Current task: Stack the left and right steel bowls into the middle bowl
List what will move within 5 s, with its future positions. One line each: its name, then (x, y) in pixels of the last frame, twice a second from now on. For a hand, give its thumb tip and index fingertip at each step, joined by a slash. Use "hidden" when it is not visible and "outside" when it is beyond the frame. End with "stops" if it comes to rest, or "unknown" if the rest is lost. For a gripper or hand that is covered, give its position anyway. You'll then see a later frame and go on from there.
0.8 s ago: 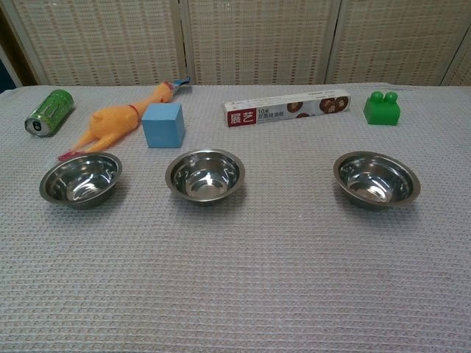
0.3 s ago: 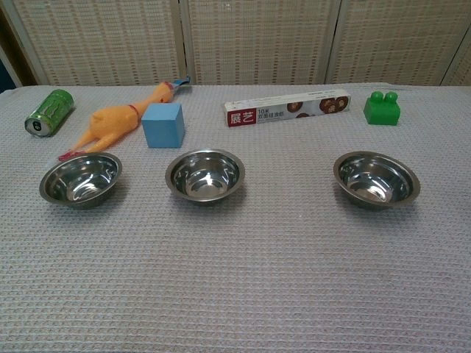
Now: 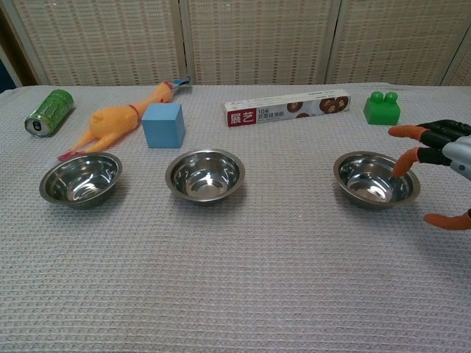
steel bowl: (376, 180) (375, 180) (347, 160) (275, 131) (221, 152) (204, 171) stops
steel bowl: (81, 181) (81, 181) (81, 181) (81, 181) (81, 181) (81, 181) (81, 181) (81, 181) (86, 171) (97, 152) (159, 146)
left robot hand: outside outside outside outside outside outside outside (28, 229)/(66, 184) (53, 205)/(69, 182) (78, 177)/(78, 170) (135, 170)/(136, 164)
right robot hand: (425, 218)/(395, 175) (388, 211)/(377, 195) (360, 187)/(357, 176) (292, 158)/(289, 144) (241, 176)/(237, 162) (247, 185)/(215, 125) (412, 164)/(386, 70) outside outside outside outside

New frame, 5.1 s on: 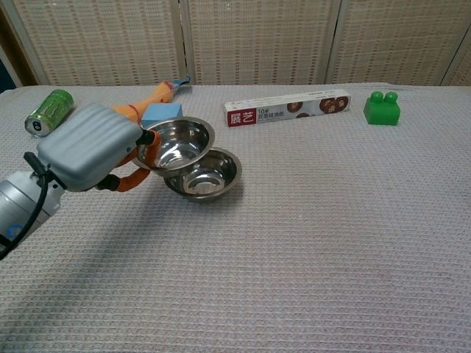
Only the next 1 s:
steel bowl: (174, 146) (199, 161) (202, 169)
left robot hand: (148, 170)/(149, 164) (163, 179)/(177, 161) (55, 177)/(79, 122)

